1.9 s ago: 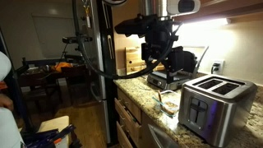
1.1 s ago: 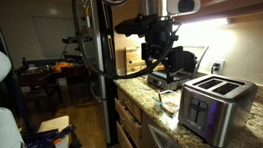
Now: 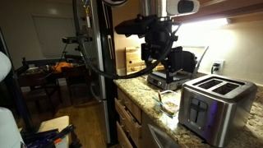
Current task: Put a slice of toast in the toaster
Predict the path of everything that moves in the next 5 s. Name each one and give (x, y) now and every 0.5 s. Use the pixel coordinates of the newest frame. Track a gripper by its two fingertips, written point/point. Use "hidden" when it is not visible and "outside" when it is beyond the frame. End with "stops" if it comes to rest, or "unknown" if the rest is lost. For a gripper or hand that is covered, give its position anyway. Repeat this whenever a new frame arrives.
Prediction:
gripper: (169, 83)/(151, 74) (169, 83)/(151, 74) (169, 83)/(151, 74) (169, 83)/(151, 74) (168, 83)/(150, 74) (167, 82)/(150, 74) (166, 84)/(148, 76) (165, 83)/(148, 76) (164, 82)/(147, 75) stops

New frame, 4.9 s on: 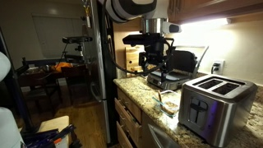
gripper: (162, 82)/(146, 76) (163, 82)/(146, 77) (160, 83)/(143, 79) (159, 83)/(142, 80) (161, 84)/(145, 81) (164, 87)/(147, 84) (165, 90)/(149, 87) (165, 92)/(149, 89) (166, 94)/(150, 91) (166, 96)/(151, 93) (166, 97)/(151, 93)

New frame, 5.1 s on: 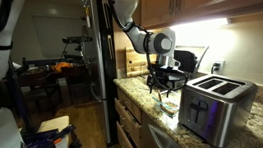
slice of toast: (161, 100) (161, 100) (161, 100) (162, 100) (164, 98) (168, 95) (172, 91) (175, 86) (178, 81) (180, 76) (184, 68)
gripper: (166, 97)/(151, 93) (167, 97)/(152, 93) (165, 97)/(154, 95) (162, 97)/(159, 96) (162, 96)/(160, 96) (165, 95)/(163, 94) (171, 89)/(169, 89) (174, 83)/(171, 83) (177, 78)/(174, 78) (179, 73)/(176, 73) (183, 65)/(180, 65)

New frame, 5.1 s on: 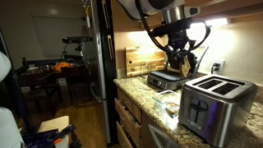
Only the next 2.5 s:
slice of toast: (185, 67) (190, 66) (196, 66) (200, 70) (205, 73) (208, 85)
gripper: (183, 64)/(180, 64) (189, 62)/(186, 62) (195, 63)/(191, 63) (198, 66)/(195, 66) (204, 70)/(200, 70) (209, 71)/(204, 71)

